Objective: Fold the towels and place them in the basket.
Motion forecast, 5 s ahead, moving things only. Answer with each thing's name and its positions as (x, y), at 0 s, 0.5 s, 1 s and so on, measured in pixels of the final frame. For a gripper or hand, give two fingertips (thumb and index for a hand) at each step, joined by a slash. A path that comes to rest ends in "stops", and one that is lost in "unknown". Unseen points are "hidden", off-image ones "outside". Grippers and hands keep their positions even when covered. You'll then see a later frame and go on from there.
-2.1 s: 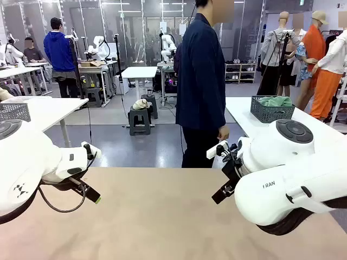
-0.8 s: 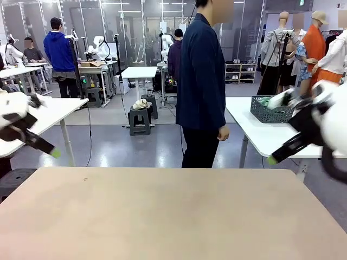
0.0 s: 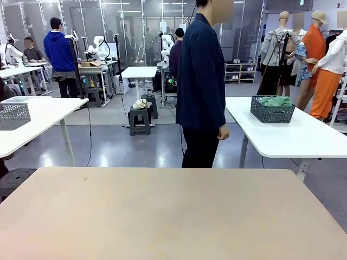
dark gray perforated basket: (272, 109) (272, 109) (272, 109) (272, 109) (272, 109) (268, 108) (262, 107) (264, 96) (267, 83) (270, 74) (268, 83)
off-white towel: hidden hidden hidden hidden hidden hidden hidden hidden hidden (247, 97) (241, 103)
green towel: (275, 103) (275, 103) (275, 103) (275, 103) (275, 103) (272, 102) (266, 100) (263, 101) (261, 104) stops
hand on the left: (227, 136)/(222, 140) (226, 133)/(221, 137) (235, 126)/(231, 131) (250, 116)/(247, 122) (265, 107)/(264, 113) (275, 103)/(274, 109) (270, 100)/(270, 108) (271, 90)/(271, 97) (273, 78)/(274, 83) (274, 69)/(276, 73) (272, 78)/(274, 82)

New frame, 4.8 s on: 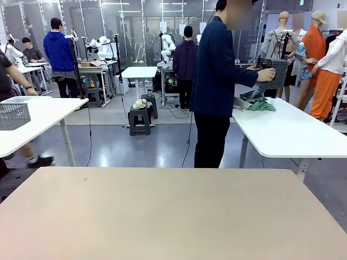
dark gray perforated basket: (272, 73) (262, 97) (275, 116) (298, 126) (316, 129) stops
off-white towel: (241, 103) (241, 103) (241, 103) (241, 103) (241, 103) (241, 103) (241, 103) (241, 103) (242, 102) (242, 105) (231, 113)
hand on the left: (273, 69)/(275, 73) (269, 92)/(271, 97) (258, 120)/(257, 126) (218, 142)/(214, 147) (205, 148)/(201, 152) (226, 140)/(221, 145) (241, 136)/(236, 142) (236, 138)/(230, 143) (230, 140)/(224, 145) (224, 137)/(220, 143) (222, 125)/(221, 129)
hand on the right: (256, 67)/(260, 69) (255, 82)/(260, 84) (265, 101)/(271, 101) (283, 111)/(292, 110) (301, 113)/(311, 113) (268, 114)/(273, 113) (247, 109)/(252, 108) (244, 105)/(248, 103) (245, 97)/(249, 95) (249, 91)/(254, 90) (240, 91)/(243, 94)

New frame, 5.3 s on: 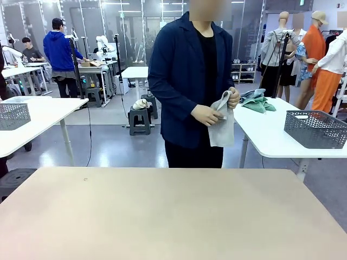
off-white towel: (221, 120) (214, 133) (193, 136) (165, 133) (155, 130) (160, 141) (164, 178) (165, 222) stops
hand on the left: (222, 114)/(223, 118) (213, 101)/(213, 107) (189, 96)/(189, 102) (148, 90)/(149, 97) (130, 94)/(129, 100) (120, 107)/(121, 115) (121, 141)/(123, 149) (126, 180)/(126, 187) (130, 181)/(129, 188) (133, 180)/(131, 188) (128, 175)/(125, 182)
hand on the right: (229, 93)/(229, 99) (223, 106)/(219, 114) (200, 108)/(196, 117) (182, 112)/(178, 120) (185, 112)/(182, 120) (206, 112)/(202, 122) (208, 141)/(204, 152) (205, 178)/(201, 188) (206, 180)/(203, 189) (206, 177)/(205, 186) (205, 156)/(205, 163)

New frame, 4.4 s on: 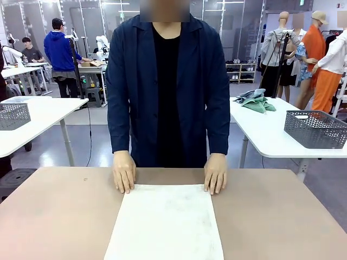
green towel: (256, 105) (256, 105) (256, 105) (256, 105) (256, 105) (257, 100) (258, 95) (259, 89) (248, 94) (240, 104) hidden
hand on the left: (134, 181)/(132, 189) (129, 176)/(126, 183) (125, 171)/(120, 177) (157, 159)/(153, 164) (200, 145)/(194, 150) (222, 131)/(219, 136) (239, 118)/(239, 122) (257, 104)/(258, 108) (259, 83)/(260, 89) (247, 96)/(248, 101) outside
hand on the right: (206, 181)/(205, 191) (205, 160)/(205, 168) (204, 139)/(205, 144) (218, 122)/(221, 124) (236, 107)/(240, 105) (242, 95)/(247, 93) (246, 84)/(250, 82) (249, 73)/(254, 72) (249, 77)/(253, 76) (242, 84)/(246, 84) (241, 84)/(245, 84)
robot's left gripper: outside outside outside outside outside/(14, 110) outside/(24, 171) outside/(19, 182) outside/(21, 182) (40, 221)/(65, 194) (62, 250)/(83, 220) outside/(94, 236)
robot's right gripper: outside outside outside outside (323, 108)/(332, 135) (292, 187)/(306, 223) (291, 193)/(307, 230) (290, 193)/(305, 229) (253, 205)/(264, 241) (234, 231)/outside (218, 236)/outside

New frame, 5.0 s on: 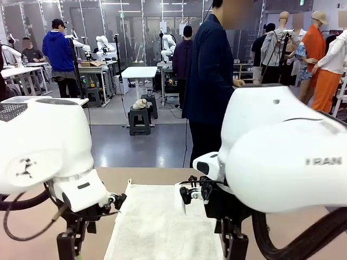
green towel: hidden hidden hidden (285, 87) (270, 108) (260, 118) (256, 119) stops
hand on the left: outside outside outside (289, 69)/(289, 75) (266, 101)/(264, 108) (251, 115)/(247, 122) (252, 114)/(247, 121) (266, 111)/(264, 119) (273, 112)/(270, 119) (275, 114)/(273, 121) (276, 117)/(275, 124)
hand on the right: (241, 84)/(245, 84) (250, 77)/(254, 78) (260, 69)/(263, 72) (269, 61)/(272, 66) outside outside outside (256, 97)/(259, 100) (259, 98)/(262, 102) outside outside
robot's left gripper: outside/(94, 236) (91, 257)/(104, 225) (91, 254)/(103, 223) (91, 254)/(103, 223) (97, 257)/(108, 226) outside/(113, 236) outside/(114, 239) outside/(114, 243) outside/(115, 244) outside/(115, 247) outside/(114, 252)
robot's right gripper: (218, 236)/outside (210, 234)/outside (213, 236)/outside (213, 236)/outside (215, 238)/outside (215, 241)/outside (217, 245)/outside (217, 249)/outside (215, 247)/outside (216, 251)/outside (216, 252)/outside

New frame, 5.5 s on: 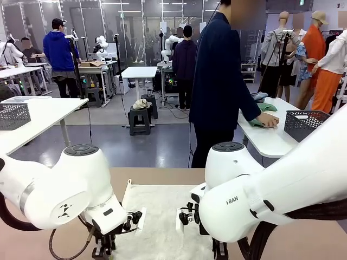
off-white towel: (165, 224) (165, 224) (165, 223) (165, 220) (164, 214) (163, 212) (163, 212) (163, 211) (163, 208) (162, 205) (162, 204)
green towel: (259, 121) (251, 113) (251, 109) (251, 109) (251, 112) hidden hidden hidden hidden hidden hidden
hand on the left: (277, 120)/(277, 126) (247, 111)/(243, 117) (246, 112)/(243, 118) (246, 112)/(244, 118) (246, 111)/(245, 116) outside outside outside outside outside outside
hand on the right: outside (241, 98)/(244, 101) (243, 96)/(248, 97) (246, 97)/(253, 99) (249, 102)/(256, 106) outside outside outside outside outside outside
robot's left gripper: outside/(113, 256) (112, 259)/(112, 257) outside/(110, 258) (108, 247)/(109, 245) (107, 227)/(108, 225) (106, 224)/(107, 222) (106, 224)/(107, 222) (107, 218)/(107, 217) (113, 198)/(114, 197) (117, 189)/(117, 188) (119, 189)/(119, 188)
robot's right gripper: (216, 259)/outside outside outside (216, 249)/(216, 250) (215, 232)/(215, 233) (213, 228)/(213, 229) (213, 228)/(213, 229) (213, 222)/(213, 223) (207, 198)/(207, 199) (207, 193)/(207, 193) (206, 191)/(206, 192)

